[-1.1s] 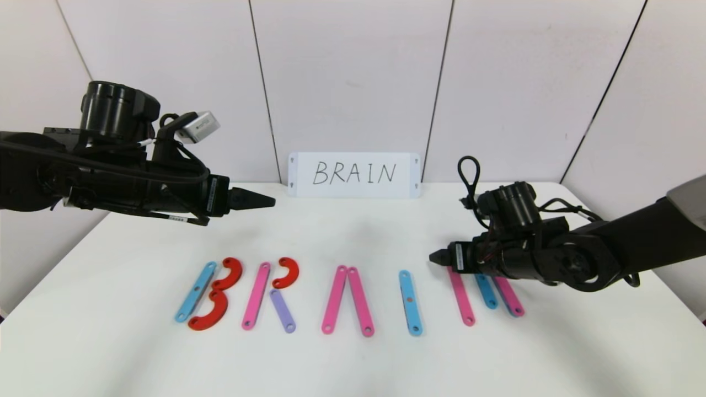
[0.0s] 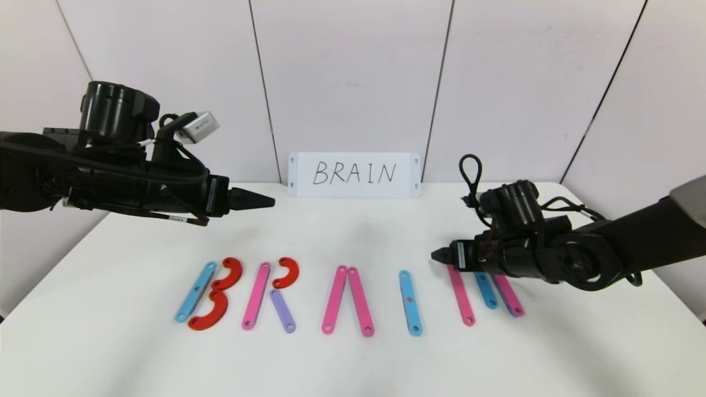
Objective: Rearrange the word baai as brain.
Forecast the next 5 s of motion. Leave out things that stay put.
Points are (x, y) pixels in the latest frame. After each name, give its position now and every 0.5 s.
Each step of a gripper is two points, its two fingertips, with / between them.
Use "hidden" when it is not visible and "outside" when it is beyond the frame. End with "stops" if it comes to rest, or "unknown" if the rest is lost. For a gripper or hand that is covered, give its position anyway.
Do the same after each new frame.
robot's left gripper: (234, 195)/(269, 201) (234, 195)/(269, 201) (234, 195)/(269, 201) (234, 195)/(269, 201) (234, 195)/(269, 201) (234, 195)/(269, 201) (234, 196)/(269, 201) (233, 195)/(268, 201) (211, 200)/(249, 209) (140, 242)/(185, 266) (15, 329)/(75, 374)
robot's right gripper: (436, 261)/(479, 261) (436, 263)/(480, 262) (436, 264)/(479, 263) (434, 265)/(477, 265) (431, 268)/(475, 267) (428, 271)/(472, 270) (430, 270)/(474, 269) (447, 254)/(494, 252) (502, 258)/(555, 253) (626, 312)/(683, 297) outside

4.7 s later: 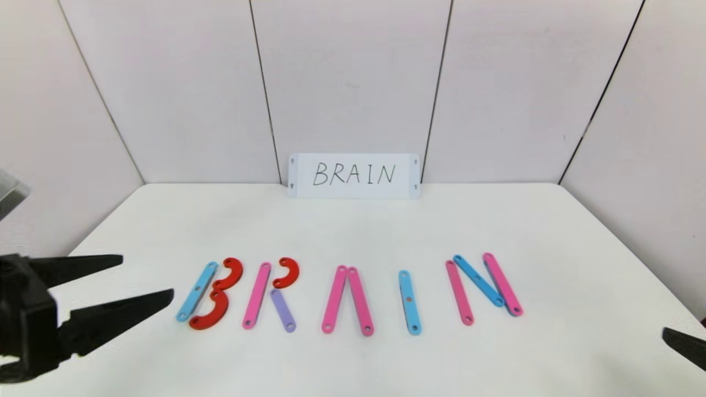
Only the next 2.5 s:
robot's left gripper: (106, 271)/(154, 303) outside outside outside outside outside
robot's right gripper: (682, 349)/outside outside outside outside outside outside

